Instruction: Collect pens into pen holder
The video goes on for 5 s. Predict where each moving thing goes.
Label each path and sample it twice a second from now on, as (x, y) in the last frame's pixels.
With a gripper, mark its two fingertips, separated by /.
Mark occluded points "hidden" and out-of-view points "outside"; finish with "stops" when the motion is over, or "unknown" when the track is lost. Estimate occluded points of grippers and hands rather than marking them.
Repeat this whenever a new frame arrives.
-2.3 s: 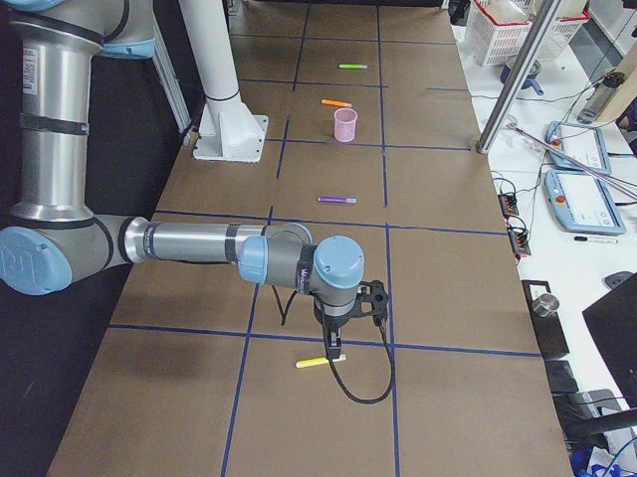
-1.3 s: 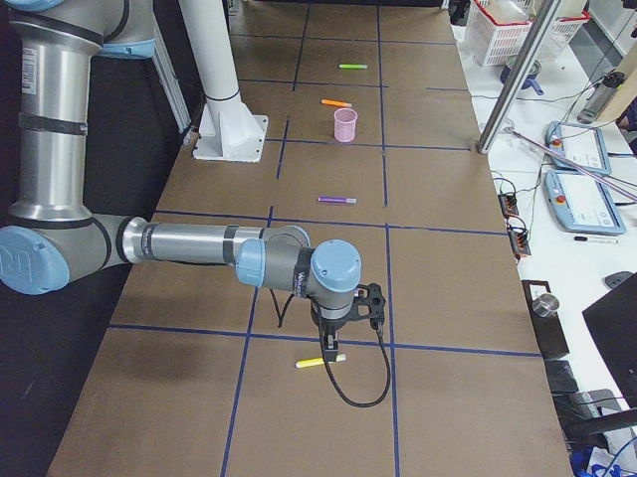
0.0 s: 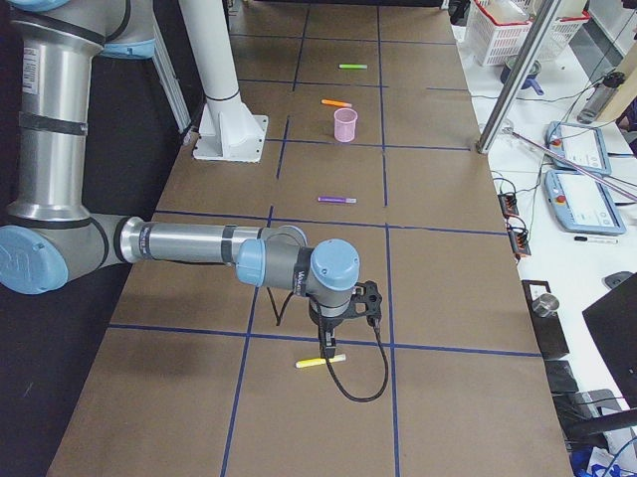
robot's left gripper: outside outside/(346, 2) (349, 18)/(346, 23) (354, 45)/(352, 51) (362, 54)/(360, 61) (356, 62)/(356, 70) (354, 66)/(354, 70) (356, 67)/(356, 68) (363, 62)/(362, 63) (360, 62)/(358, 63) (362, 71)/(359, 72)
robot's right gripper: (323, 313)/(325, 350) (323, 311)/(326, 347) (324, 307)/(328, 342) (324, 305)/(327, 341) (323, 305)/(326, 340) (323, 304)/(326, 340) (322, 304)/(326, 340) (323, 304)/(326, 340) (323, 303)/(327, 338) (324, 299)/(328, 335) (324, 297)/(328, 332)

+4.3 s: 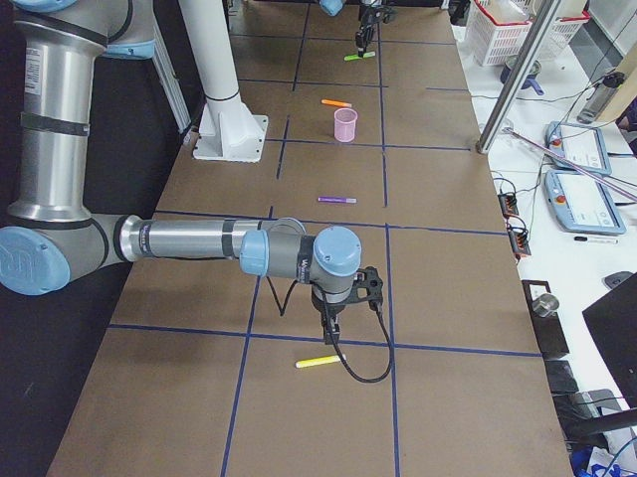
green pen: (359, 56) (359, 69) (359, 81) (359, 94) hidden hidden hidden hidden hidden hidden hidden
robot's left gripper: (362, 59)/(360, 60) (361, 67)/(358, 68) (362, 83)/(359, 85) (361, 97)/(358, 99) (353, 108)/(350, 109) (355, 106)/(342, 113) (359, 97)/(342, 107) (371, 84)/(356, 96) (374, 72)/(361, 83) (369, 68)/(359, 79) (369, 67)/(359, 78)
robot's right gripper: (324, 301)/(328, 336) (324, 297)/(328, 332) (324, 297)/(328, 332) (324, 297)/(328, 332) (324, 297)/(328, 331) (323, 297)/(328, 332) (322, 304)/(326, 338) (332, 323)/(334, 358) (339, 346)/(342, 381) (334, 348)/(337, 379) (329, 350)/(333, 379)

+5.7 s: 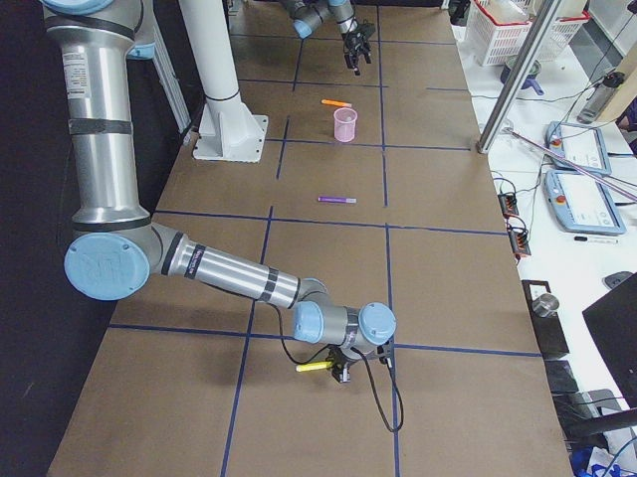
yellow pen: (320, 366) (329, 346) (341, 306) (356, 257) (364, 194) (372, 131) (362, 118) (351, 105) (348, 102) (349, 105) (349, 107)
robot's right gripper: (328, 361)/(329, 367) (333, 349)/(335, 356) (355, 288)/(357, 294) (378, 207)/(380, 212) (387, 152)/(388, 157) (375, 123)/(376, 127) (356, 102)/(357, 105) (351, 95)/(351, 99) (350, 95)/(351, 98) stops

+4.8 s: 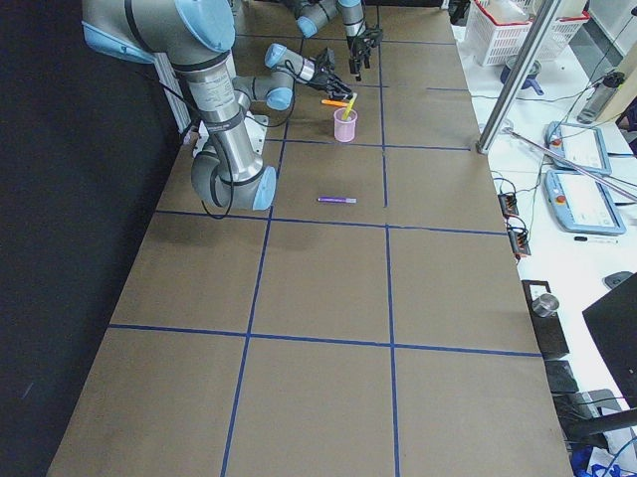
orange pen: (336, 103) (336, 103) (336, 103) (336, 103) (336, 103) (336, 103) (337, 102) hidden hidden hidden (357, 88)
robot's left gripper: (367, 72)/(358, 83) (364, 75)/(356, 87) (355, 88)/(347, 99) (344, 92)/(337, 103) (345, 96)/(338, 107) (346, 98)/(339, 110) (344, 104)/(341, 108) (344, 104)/(343, 106) (353, 95)/(352, 97) (361, 87)/(359, 89) (363, 89)/(361, 91)
robot's right gripper: (352, 92)/(353, 98) (351, 80)/(354, 96) (353, 82)/(355, 102) (358, 99)/(359, 120) (358, 108)/(358, 129) stops

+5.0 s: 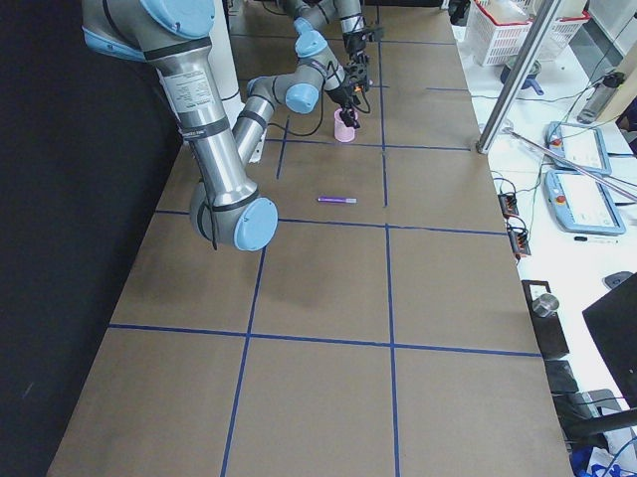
robot's left gripper: (363, 89)/(361, 91) (359, 98)/(357, 100) (359, 102)/(356, 103) (358, 104)/(355, 106) (361, 96)/(349, 103) (375, 77)/(366, 85) (371, 58)/(366, 64) (367, 49)/(364, 55) stops
robot's right gripper: (359, 106)/(358, 127) (358, 105)/(358, 126) (358, 105)/(358, 127) (358, 106)/(357, 127) (356, 111)/(355, 132) (357, 138)/(353, 160) (359, 166)/(356, 185) (358, 173)/(358, 190) (352, 185)/(352, 201) (343, 192)/(343, 204) (340, 193)/(340, 204)

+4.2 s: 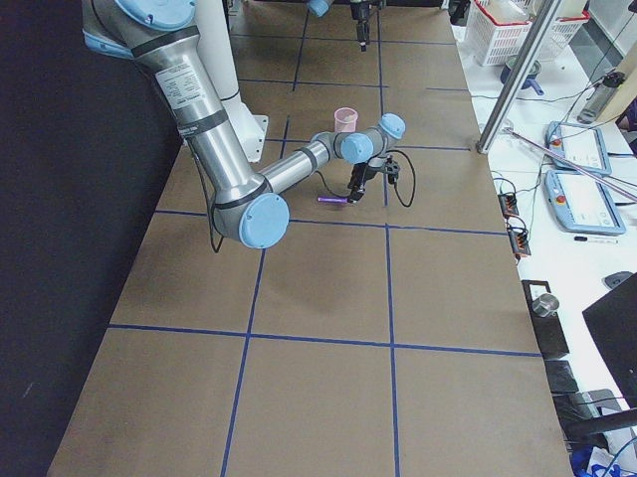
purple pen: (336, 200) (336, 199) (336, 199) (339, 190) (345, 163) (351, 136) (354, 118) (354, 105) (353, 100) (349, 112) (347, 117)
robot's right gripper: (350, 187)/(349, 202) (342, 193)/(341, 204) (340, 194)/(339, 204) (339, 195)/(339, 198) (349, 164)/(350, 168) (355, 133)/(356, 137) (355, 114)/(356, 117) (353, 97)/(355, 101) (353, 96)/(355, 99) (348, 99)/(352, 107) (346, 96)/(354, 113)

